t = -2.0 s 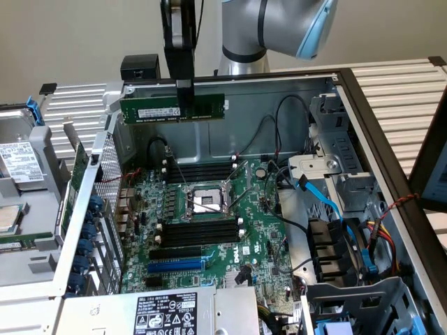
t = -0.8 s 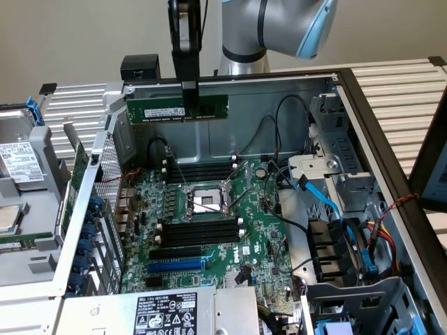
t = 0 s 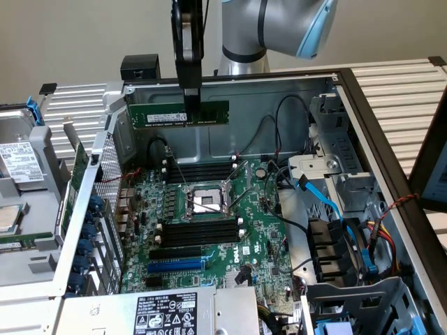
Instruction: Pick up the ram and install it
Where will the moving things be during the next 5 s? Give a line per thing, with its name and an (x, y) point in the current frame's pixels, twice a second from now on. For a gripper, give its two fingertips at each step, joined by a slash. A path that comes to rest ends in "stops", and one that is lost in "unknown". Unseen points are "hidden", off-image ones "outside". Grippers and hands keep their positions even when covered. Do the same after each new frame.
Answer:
green RAM stick: (180, 114) (181, 116) (183, 118) (185, 122) (185, 128) (185, 132) (185, 136) (186, 141) (187, 146) (187, 149) (187, 151)
black robot gripper: (193, 121)/(193, 116) (194, 122)/(194, 117) (196, 124)/(196, 119) (197, 128)/(197, 123) (197, 134)/(197, 129) (197, 137)/(197, 132) (197, 141)/(197, 136) (198, 146)/(198, 141) (199, 150)/(199, 146) (199, 154)/(199, 149) (199, 156)/(199, 151)

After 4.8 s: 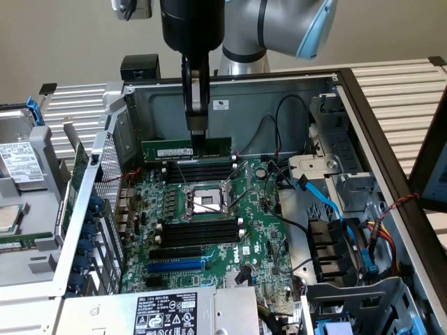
green RAM stick: (187, 150) (188, 154) (189, 157) (190, 160) (192, 163) (193, 166) (195, 169) (196, 173) (197, 178) (198, 181) (198, 182)
black robot gripper: (199, 155)/(199, 150) (199, 158)/(199, 154) (200, 162)/(200, 157) (201, 165)/(201, 160) (203, 168)/(203, 163) (204, 171)/(204, 166) (206, 173)/(206, 169) (207, 177)/(207, 172) (208, 182)/(208, 177) (208, 186)/(208, 181) (208, 187)/(208, 182)

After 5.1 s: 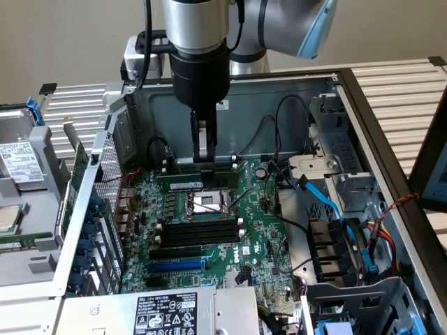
green RAM stick: (198, 182) (198, 185) (198, 188) (198, 191) (200, 195) (200, 198) (199, 200) (199, 202) stops
black robot gripper: (207, 187)/(207, 182) (208, 190)/(208, 185) (208, 192)/(208, 187) (208, 195)/(208, 190) (209, 199)/(209, 194) (210, 202)/(210, 198) (210, 204)/(210, 200) (209, 206)/(209, 201) stops

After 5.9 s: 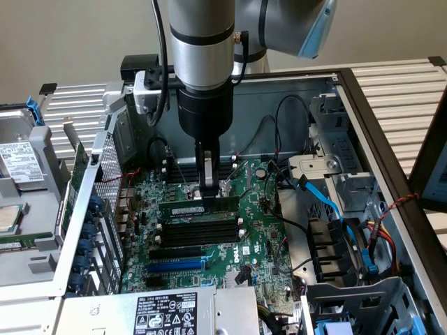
green RAM stick: (199, 207) (199, 208) (199, 209) (199, 210) (199, 211) (200, 213) (200, 214) (200, 216) (201, 218) stops
black robot gripper: (210, 211)/(210, 206) (210, 212)/(210, 207) (210, 213)/(210, 208) (210, 214)/(210, 209) (210, 215)/(210, 210) (210, 217)/(210, 212) (210, 218)/(210, 213) (210, 219)/(210, 214) (210, 222)/(210, 217) stops

